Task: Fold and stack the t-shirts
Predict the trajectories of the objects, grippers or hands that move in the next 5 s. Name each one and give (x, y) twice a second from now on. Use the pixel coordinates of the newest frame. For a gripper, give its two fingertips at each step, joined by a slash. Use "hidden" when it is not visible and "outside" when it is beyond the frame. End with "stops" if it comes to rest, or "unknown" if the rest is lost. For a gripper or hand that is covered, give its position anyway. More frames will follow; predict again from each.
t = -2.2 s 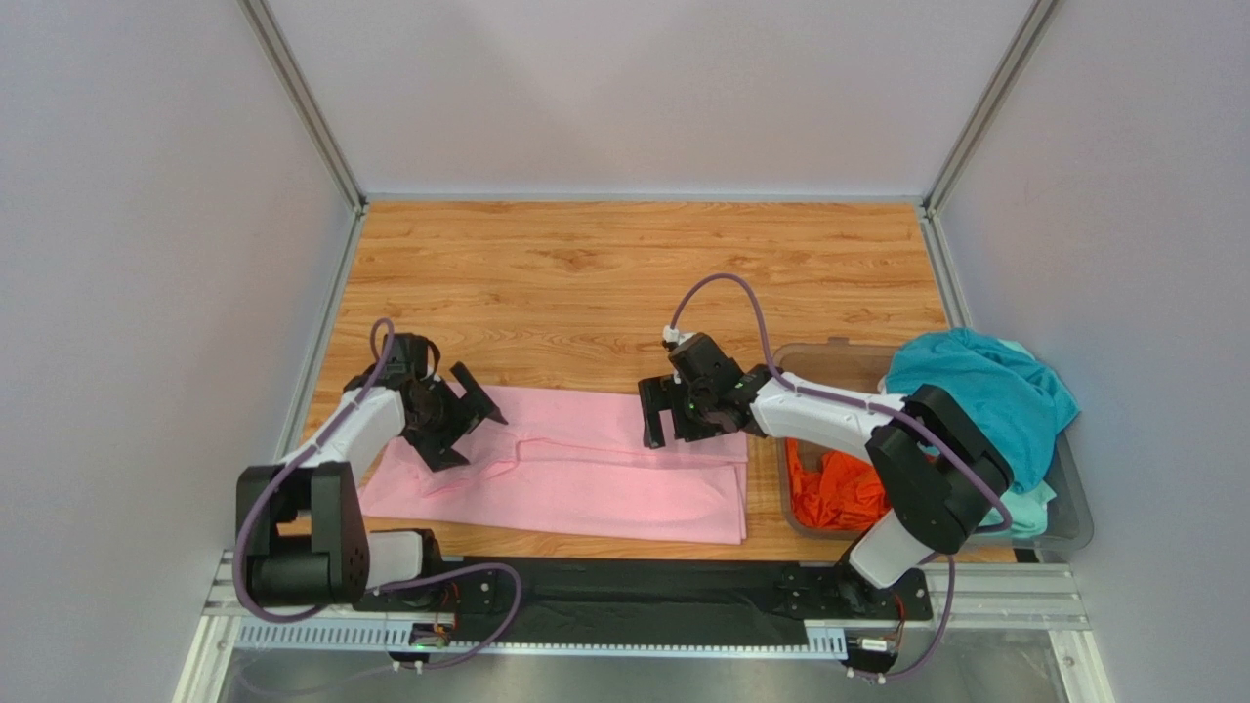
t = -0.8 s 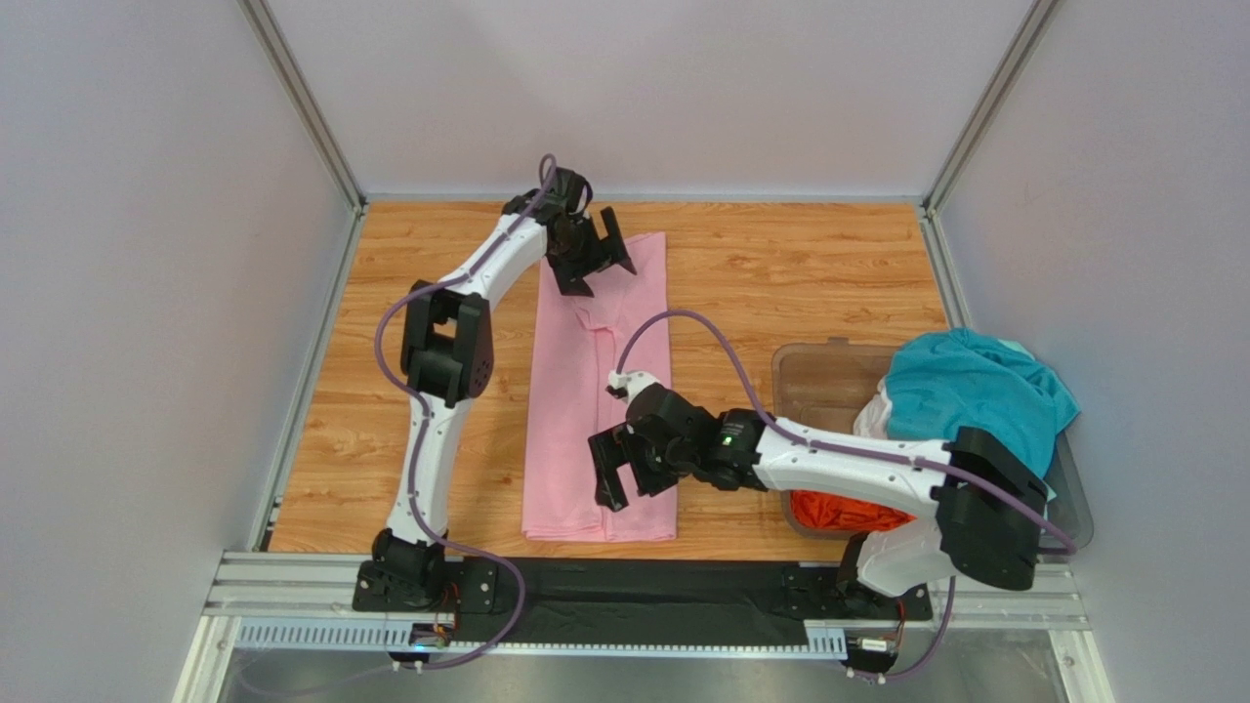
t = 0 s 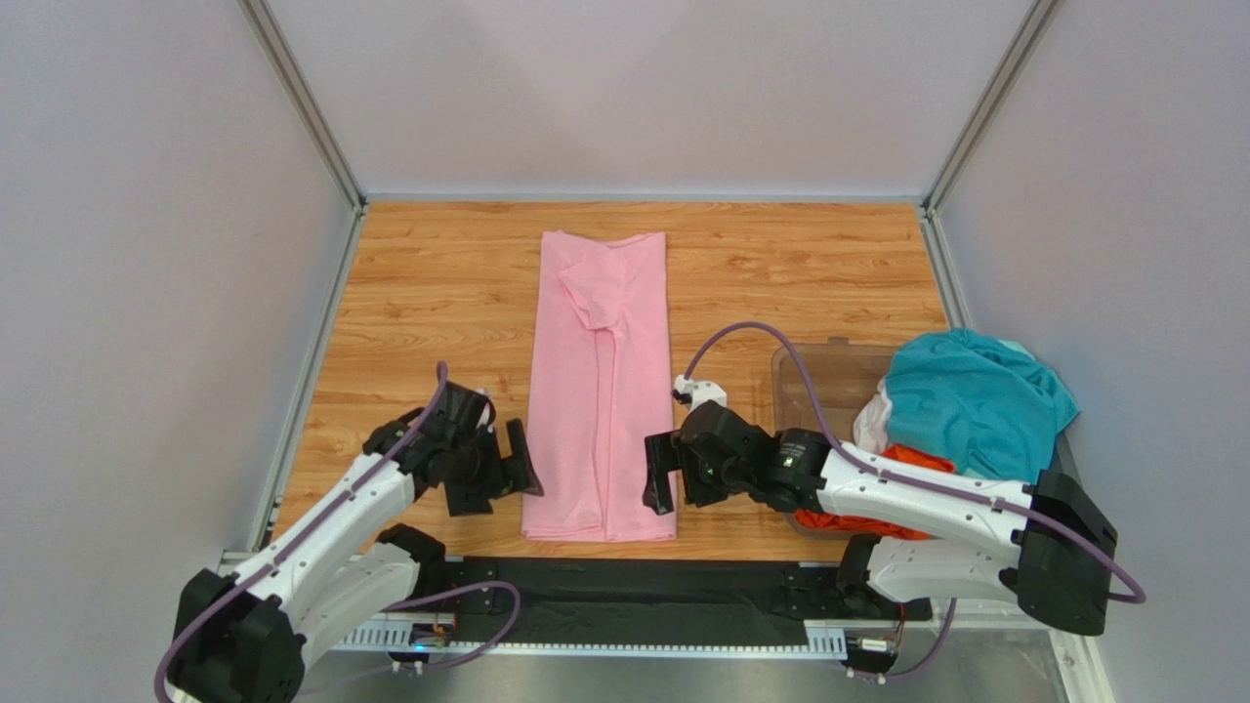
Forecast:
pink t-shirt: (602, 389) (602, 389) (602, 389) (602, 389) (607, 401) (609, 364) (610, 340) (610, 331) stops
robot's left gripper: (494, 507)/(541, 489) (516, 532)/(536, 524) (532, 529)/(532, 529) (535, 530)/(535, 530) (532, 543)/(532, 543) (554, 463)/(554, 463) (565, 358)/(565, 358) (556, 324)/(556, 324) (558, 324)/(558, 324) (532, 334)/(575, 312) (551, 377)/(590, 354)
robot's right gripper: (646, 498)/(697, 484) (643, 506)/(695, 495) (653, 532)/(696, 523) (668, 530)/(669, 530) (670, 548)/(670, 548) (658, 462)/(658, 462) (660, 373)/(660, 373) (664, 335)/(664, 335) (663, 335)/(667, 335) (643, 330)/(689, 331) (607, 397)/(651, 392)

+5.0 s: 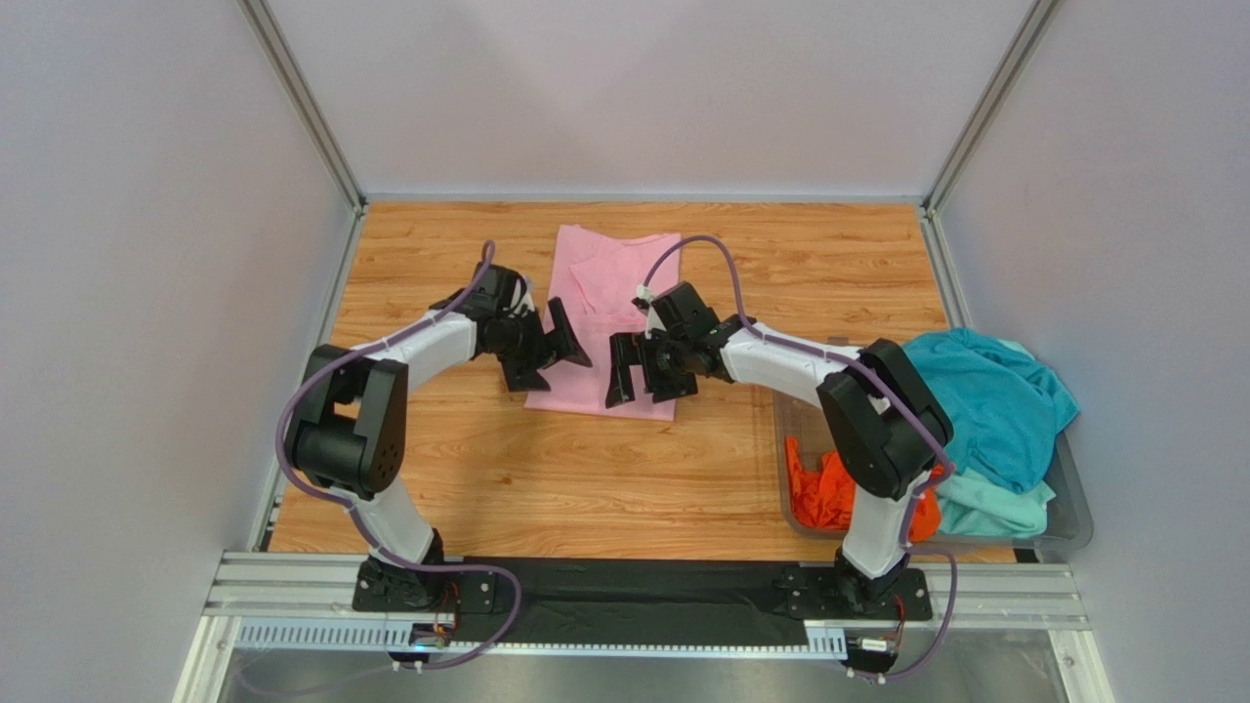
pink t-shirt: (609, 326) (604, 363) (582, 400) (582, 400) (582, 400) (583, 398) (584, 396) (584, 396) (586, 398) (598, 423) (585, 434)
robot's left gripper: (551, 386)/(590, 363) (545, 448)/(583, 428) (506, 480)/(547, 462) (497, 511)/(518, 498) (494, 506)/(502, 501) (500, 500)/(500, 500) (504, 494)/(504, 494) (505, 490)/(505, 490) (517, 476)/(517, 476) (508, 450)/(508, 450) (509, 419)/(509, 419)
robot's right gripper: (608, 402)/(652, 398) (616, 461)/(661, 449) (633, 490)/(681, 470) (651, 497)/(701, 481) (650, 507)/(701, 491) (649, 511)/(694, 494) (647, 514)/(662, 507) (649, 503)/(654, 501) (651, 493)/(651, 493) (655, 511)/(655, 511) (672, 466)/(672, 466)

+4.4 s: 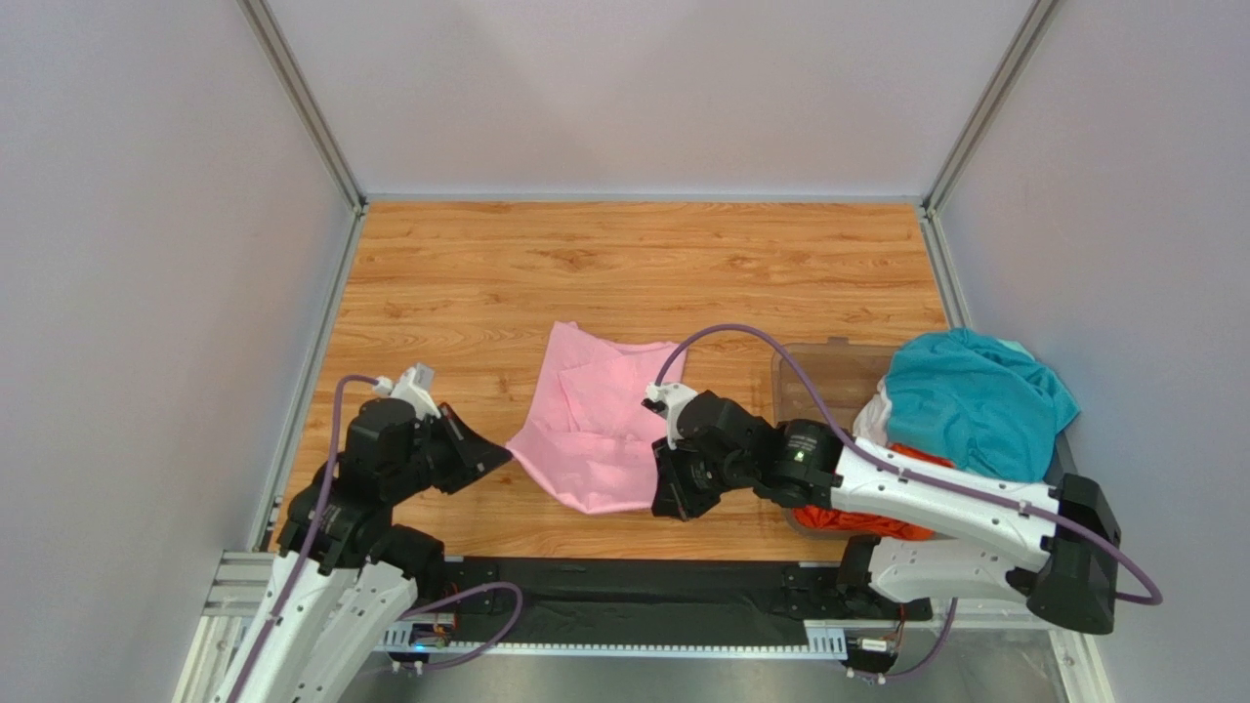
pink t-shirt: (600, 422) (586, 432) (580, 437) (565, 447) (562, 440) (584, 411) (592, 402) (592, 402) (592, 402) (590, 406) (580, 440)
robot's left gripper: (510, 453)/(510, 453) (508, 421)/(508, 421) (514, 401)/(514, 401) (475, 428)/(475, 428) (460, 446)/(460, 446) (482, 455)/(482, 455) (482, 472)/(482, 472) (482, 476)/(482, 476) (480, 478)/(480, 478) (478, 480)/(478, 480) (471, 442)/(471, 442)
robot's right gripper: (654, 510)/(654, 510) (673, 469)/(673, 469) (613, 527)/(626, 512) (588, 493)/(606, 483) (619, 439)/(633, 436) (653, 382)/(674, 377) (610, 488)/(636, 460) (614, 549)/(635, 517) (615, 535)/(632, 510) (618, 524)/(619, 523) (597, 544)/(597, 544)

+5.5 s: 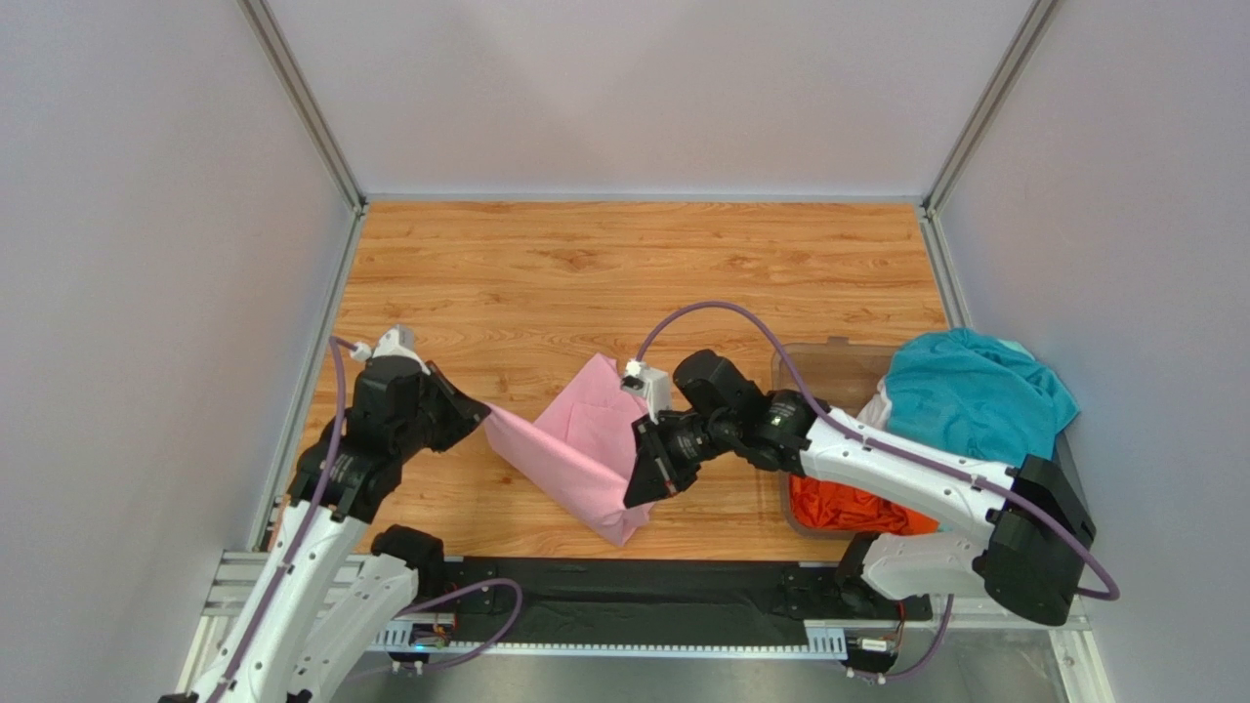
pink t-shirt: (582, 449) (605, 424) (634, 393) (648, 396) (649, 396) (648, 397) (638, 416) (614, 449) stops
robot's left gripper: (486, 407)/(486, 407) (537, 347)/(537, 347) (598, 309)/(598, 309) (620, 325)/(620, 325) (599, 311)/(640, 297) (599, 347)/(637, 331) (589, 412)/(626, 394) (537, 465)/(578, 453) (499, 448)/(535, 430) (534, 433)/(534, 433) (539, 416)/(539, 416)
robot's right gripper: (625, 501)/(625, 501) (668, 426)/(668, 426) (703, 403)/(703, 403) (716, 399)/(717, 400) (692, 377)/(726, 382) (652, 386)/(701, 389) (638, 414)/(685, 407) (616, 443)/(661, 419) (638, 420)/(683, 407) (634, 414)/(662, 405) (645, 401)/(645, 401)

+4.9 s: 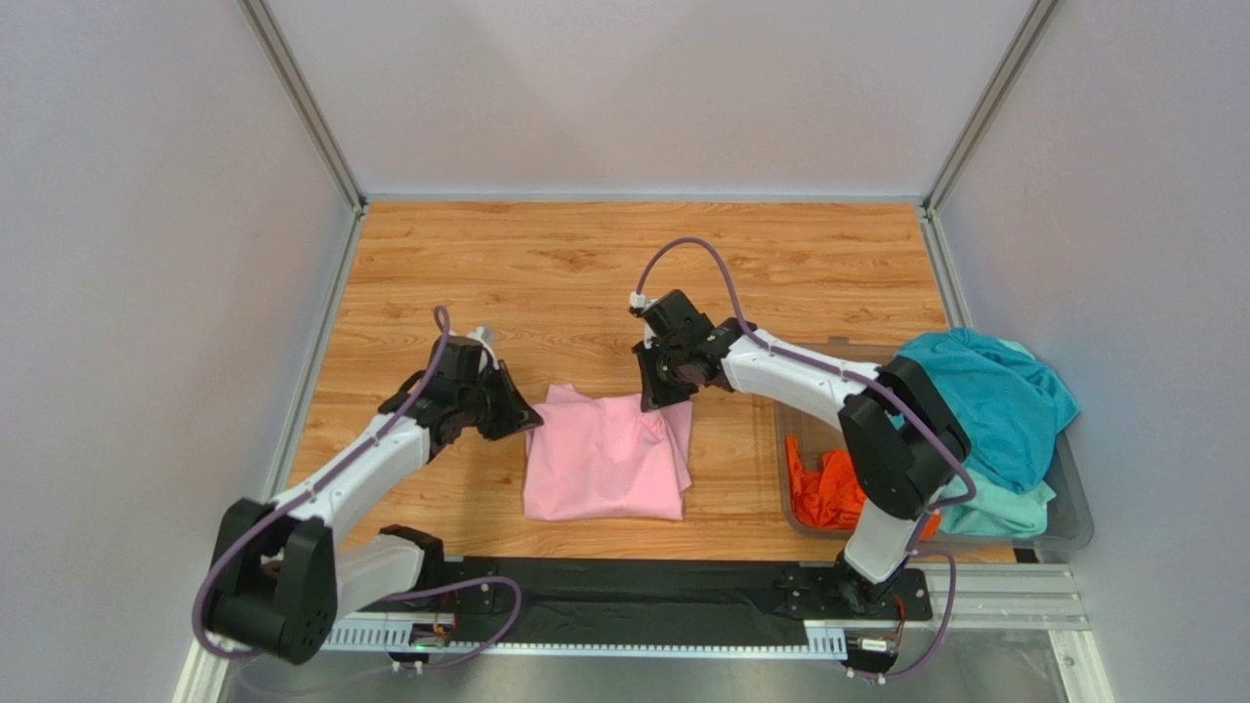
pink t-shirt: (607, 455) (606, 445) (625, 441) (635, 432) (636, 431) (642, 428) (638, 433) (635, 437) (625, 444) (622, 448) (616, 453)
robot's left gripper: (540, 420)/(540, 420) (538, 404)/(538, 404) (577, 377)/(577, 377) (566, 366)/(606, 356) (592, 381)/(631, 376) (594, 407)/(632, 399) (566, 401)/(607, 396) (573, 406)/(616, 399) (571, 406)/(614, 398) (568, 406)/(611, 396) (561, 409)/(605, 400)
robot's right gripper: (646, 405)/(646, 405) (661, 415)/(661, 415) (701, 414)/(702, 414) (676, 378)/(726, 379) (648, 417)/(698, 417) (660, 404)/(710, 403) (665, 412)/(715, 406) (670, 436)/(717, 431) (690, 450)/(690, 450) (683, 460)/(683, 460) (681, 461)/(699, 464)

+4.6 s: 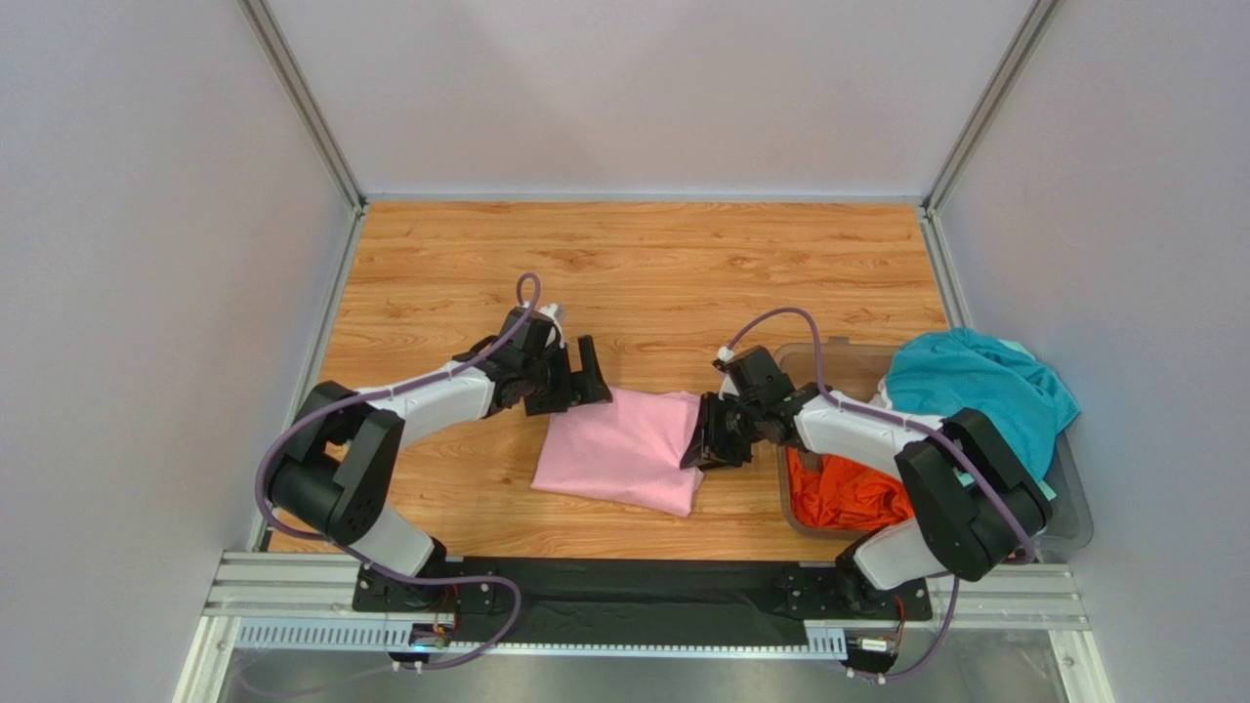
pink t-shirt: (621, 449) (613, 455) (611, 458) (606, 465) (599, 469) stops
robot's left gripper: (567, 406)/(610, 397) (556, 416)/(600, 405) (552, 424)/(596, 412) (549, 428)/(592, 413) (547, 429)/(590, 414) (542, 431)/(585, 414) (532, 435)/(577, 419) (523, 419)/(569, 404) (504, 450)/(553, 435) (485, 454)/(535, 438) (474, 458)/(524, 440)
robot's right gripper: (682, 463)/(691, 466) (676, 473)/(697, 474) (665, 479)/(692, 479) (664, 494)/(696, 495) (668, 493)/(668, 493) (663, 496)/(663, 496) (653, 483)/(679, 486) (626, 479)/(672, 475) (620, 489)/(668, 487) (629, 471)/(679, 469) (641, 465)/(682, 464)

